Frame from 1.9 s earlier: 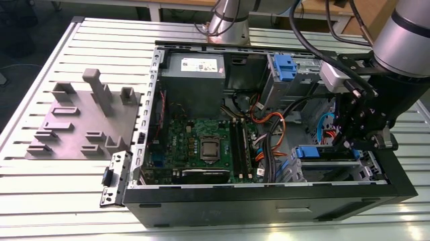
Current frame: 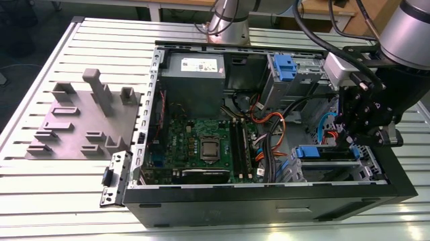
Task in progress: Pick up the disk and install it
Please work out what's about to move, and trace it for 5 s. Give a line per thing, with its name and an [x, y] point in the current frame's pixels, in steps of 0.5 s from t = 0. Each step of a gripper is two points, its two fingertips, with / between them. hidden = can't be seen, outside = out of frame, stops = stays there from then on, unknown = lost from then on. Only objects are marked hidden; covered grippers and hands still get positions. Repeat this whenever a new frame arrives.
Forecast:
gripper: [343, 145]/[343, 145] [342, 145]/[342, 145] [342, 145]/[342, 145] [340, 145]/[341, 145] [338, 145]/[338, 145] [341, 142]/[341, 142] [342, 140]/[342, 141] [340, 140]/[340, 141] [339, 140]/[339, 141] stops

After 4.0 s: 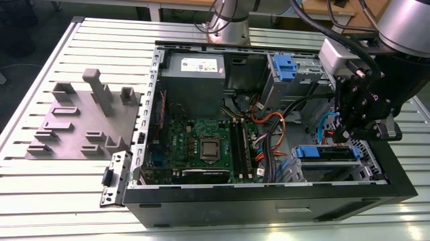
gripper: [339, 140]/[339, 141] [339, 140]/[339, 141] [335, 140]/[336, 141] [336, 139]/[336, 139] [339, 136]/[339, 137] [339, 136]/[339, 136] [338, 136]/[339, 136] [338, 134]/[338, 134] [339, 129]/[339, 129] [339, 126]/[339, 126] [336, 125]/[336, 126]

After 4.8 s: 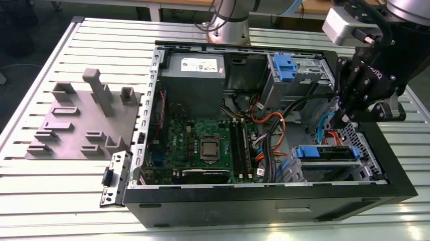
gripper: [337, 126]/[337, 126] [337, 124]/[337, 125] [338, 122]/[338, 122] [337, 118]/[337, 118] [338, 117]/[338, 117] [338, 116]/[339, 119] [336, 114]/[339, 120] [334, 115]/[338, 122] [333, 117]/[336, 123] [332, 118]/[335, 124] [333, 121]/[334, 123]

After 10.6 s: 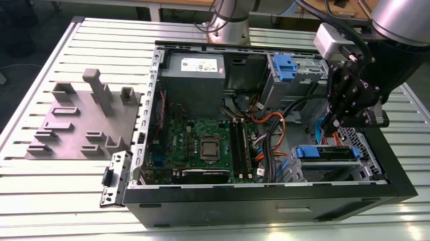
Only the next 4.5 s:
gripper: [327, 127]/[329, 130] [327, 126]/[328, 129] [328, 130]/[329, 133] [329, 135]/[330, 138] [329, 138]/[330, 140] [329, 139]/[330, 142] [329, 143]/[330, 146] stops

